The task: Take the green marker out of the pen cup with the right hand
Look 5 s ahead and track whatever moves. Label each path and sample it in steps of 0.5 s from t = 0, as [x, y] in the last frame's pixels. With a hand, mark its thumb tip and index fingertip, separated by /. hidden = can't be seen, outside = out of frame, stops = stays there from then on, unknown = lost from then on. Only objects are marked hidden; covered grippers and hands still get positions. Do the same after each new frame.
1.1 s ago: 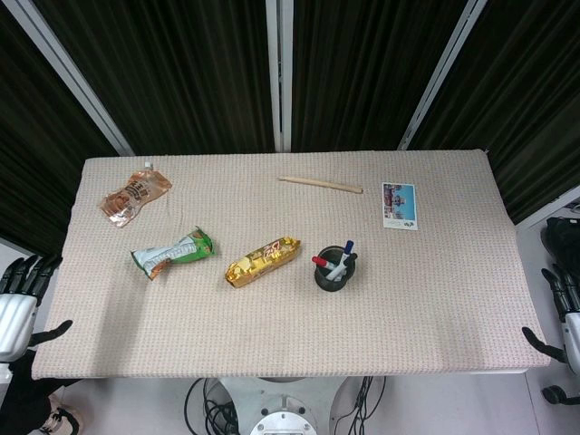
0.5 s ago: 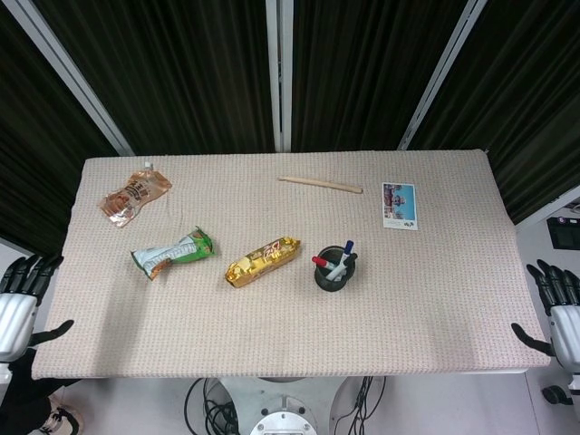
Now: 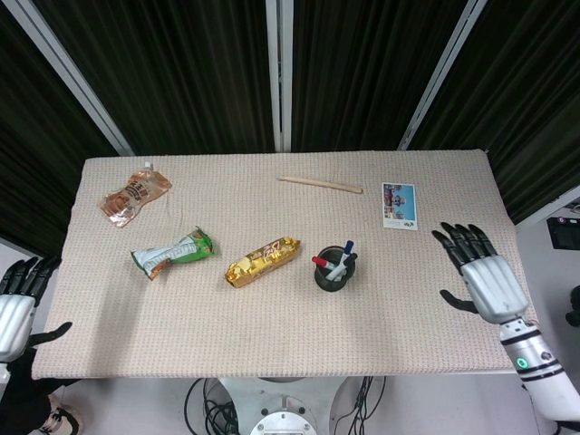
green marker with red cap: [329, 266] [329, 266] [329, 266] [329, 266] [329, 266] [329, 268] [329, 269] [329, 269] [329, 268] [334, 254] [355, 240]
left robot hand: [72, 324]/[61, 259] [68, 324]/[56, 259] [63, 322]/[48, 257] [59, 322]/[43, 257] [56, 324]/[41, 259] [56, 324]/[40, 260] [55, 324]/[39, 260] [54, 324]/[39, 260] [54, 324]/[38, 260] [57, 325]/[42, 260] [61, 326]/[48, 261]
right robot hand: [440, 291]/[432, 232] [356, 281]/[330, 227] [325, 275]/[305, 237] [320, 268]/[307, 244] [318, 265]/[312, 253] [319, 267]/[317, 258] [321, 271]/[318, 262] [321, 272]/[318, 263] [322, 272]/[319, 262] [335, 258]/[332, 248] [363, 247]/[361, 236]

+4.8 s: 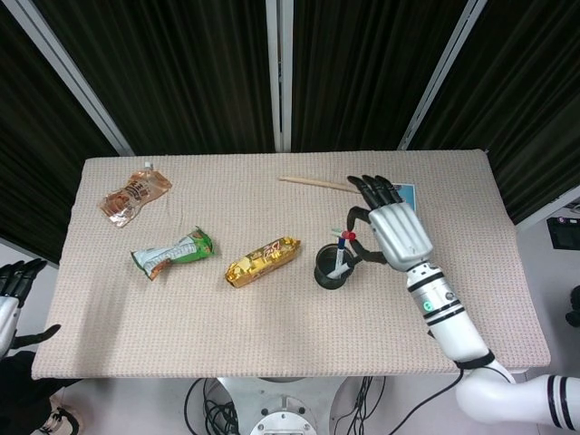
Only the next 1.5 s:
green marker with red cap: [343, 234] [373, 249] [388, 272] [384, 292]
right robot hand: [352, 241]/[350, 230] [380, 255]/[379, 244] [403, 273]/[396, 245] [411, 289]/[395, 233]

